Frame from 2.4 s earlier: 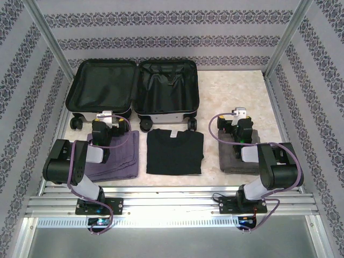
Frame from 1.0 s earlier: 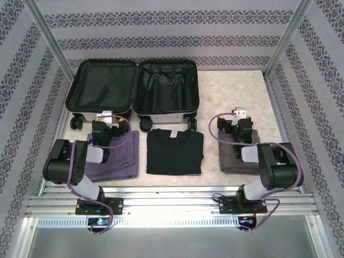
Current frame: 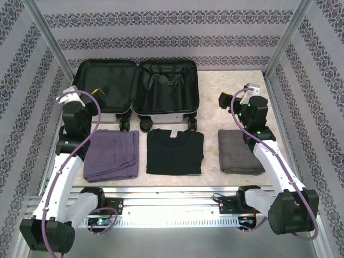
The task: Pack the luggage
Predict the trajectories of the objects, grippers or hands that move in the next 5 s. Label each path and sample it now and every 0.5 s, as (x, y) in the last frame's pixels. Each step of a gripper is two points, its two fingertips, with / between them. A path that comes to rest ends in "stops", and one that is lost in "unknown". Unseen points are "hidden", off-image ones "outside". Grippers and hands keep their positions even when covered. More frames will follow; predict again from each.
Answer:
folded black T-shirt: (175, 152) (175, 152) (175, 152) (175, 152) (175, 152) (175, 152) (175, 152) (174, 151) (174, 149) (175, 144) (173, 116)
robot's left gripper: (78, 101)/(97, 92) (134, 139)/(151, 138) (147, 152)/(164, 152) (151, 155)/(167, 154) (148, 152)/(166, 151) (147, 155)/(165, 153) (148, 155)/(159, 153) (160, 153)/(161, 153) (162, 151)/(162, 151) (163, 143)/(163, 143) (163, 119)/(163, 119)
robot's right gripper: (224, 93)/(241, 96) (196, 137)/(209, 140) (191, 147)/(204, 150) (189, 149)/(201, 152) (187, 150)/(199, 153) (187, 151)/(199, 154) (192, 152)/(198, 154) (189, 151)/(189, 151) (189, 149)/(189, 149) (186, 139)/(186, 139) (184, 115)/(184, 115)

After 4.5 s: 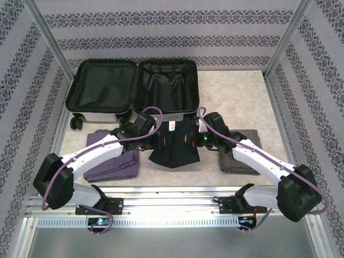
folded black T-shirt: (175, 144) (173, 116) (170, 93) (168, 90) stops
folded purple garment: (112, 155) (112, 155) (112, 155) (112, 155) (112, 155) (112, 155) (112, 155) (112, 155) (112, 155) (116, 155) (123, 155)
robot's left gripper: (163, 143)/(163, 143) (163, 119)/(163, 119) (159, 89)/(159, 89) (156, 87)/(156, 87) (142, 74)/(153, 71) (135, 81)/(147, 77) (128, 98)/(142, 93) (118, 112)/(133, 108) (111, 138)/(126, 132) (120, 152)/(134, 147) (139, 152)/(153, 150)
robot's right gripper: (186, 139)/(186, 139) (184, 114)/(184, 114) (182, 85)/(182, 85) (177, 83)/(177, 83) (179, 70)/(188, 73) (178, 74)/(187, 76) (171, 83)/(179, 85) (172, 85)/(180, 87) (175, 77)/(183, 79) (178, 93)/(186, 95) (180, 99)/(189, 101)

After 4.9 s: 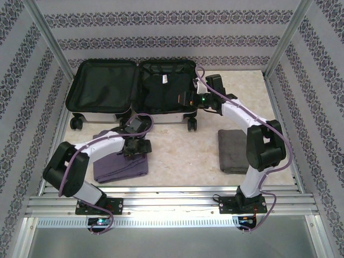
folded purple garment: (120, 155) (134, 155) (147, 155) (152, 155) (153, 155) (154, 155) (156, 151) (157, 142) (160, 131) (163, 114) (168, 94)
robot's left gripper: (133, 153)/(148, 150) (161, 149)/(175, 148) (132, 145)/(148, 141) (124, 167)/(139, 161) (127, 168)/(141, 162) (133, 163)/(138, 161) (137, 154)/(140, 154) (138, 144)/(140, 143) (142, 134)/(144, 134) (148, 110)/(150, 109) (153, 90)/(154, 90)
robot's right gripper: (179, 99)/(188, 101) (184, 103)/(192, 105) (171, 133)/(179, 132) (167, 145)/(177, 143) (166, 146)/(175, 146) (165, 147)/(166, 147) (166, 144)/(167, 144) (168, 136)/(169, 136) (173, 129)/(174, 129) (180, 108)/(181, 108) (181, 91)/(182, 91)

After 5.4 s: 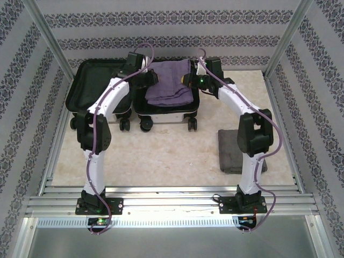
robot's left gripper: (154, 80)/(156, 80) (153, 82)/(155, 81) (142, 78)/(152, 75) (151, 72)/(161, 69) (157, 80)/(166, 77) (155, 83)/(165, 79) (155, 84)/(165, 80) (150, 82)/(162, 79) (148, 92)/(161, 90) (160, 102)/(174, 102) (171, 110)/(184, 113)
robot's right gripper: (183, 80)/(183, 80) (181, 83)/(182, 83) (180, 81)/(188, 83) (182, 72)/(191, 74) (176, 77)/(183, 80) (175, 76)/(182, 79) (175, 79)/(182, 82) (182, 75)/(190, 78) (203, 102)/(212, 105) (223, 113)/(233, 118) (225, 129)/(235, 136)

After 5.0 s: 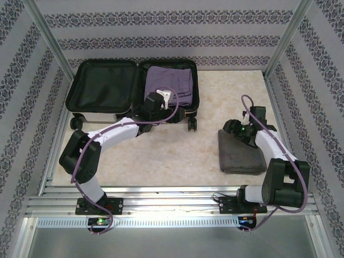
folded gray towel: (241, 152) (231, 149) (226, 143) (224, 140) (223, 140) (221, 138) (221, 138) (220, 138) (220, 138) (221, 137) (221, 140)
robot's left gripper: (170, 109)/(183, 112) (181, 120)/(193, 124) (190, 130)/(202, 134) (199, 136)/(210, 139) (199, 140)/(211, 143) (202, 134)/(214, 138) (206, 130)/(218, 134) (206, 129)/(218, 134) (202, 130)/(214, 135) (195, 131)/(208, 136) (194, 137)/(207, 142)
robot's right gripper: (226, 128)/(235, 134) (214, 135)/(222, 141) (214, 120)/(222, 127) (234, 131)/(247, 137) (234, 136)/(246, 143) (229, 135)/(241, 142) (230, 135)/(239, 141) (229, 136)/(229, 136) (231, 136)/(232, 136) (233, 134)/(234, 134) (233, 133)/(245, 140)

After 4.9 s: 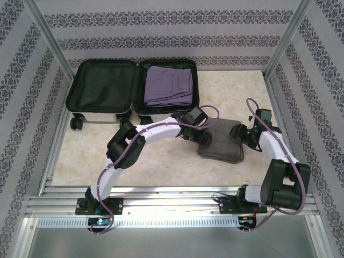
folded gray towel: (221, 140) (221, 140) (221, 140) (221, 139) (220, 139) (220, 138) (220, 137) (219, 132) (218, 119) (206, 100) (197, 95)
robot's left gripper: (194, 137)/(207, 142) (197, 137)/(210, 141) (198, 136)/(212, 139) (200, 137)/(214, 139) (206, 135)/(220, 137) (209, 134)/(213, 134) (210, 132)/(213, 133) (214, 125)/(216, 126) (213, 115)/(216, 116) (201, 90)/(203, 90) (188, 80)/(191, 81)
robot's right gripper: (233, 134)/(243, 140) (234, 135)/(242, 141) (235, 140)/(237, 141) (234, 140)/(235, 141) (232, 139)/(232, 139) (231, 138)/(231, 138) (231, 131)/(239, 137) (238, 126)/(248, 134) (237, 128)/(247, 136) stops

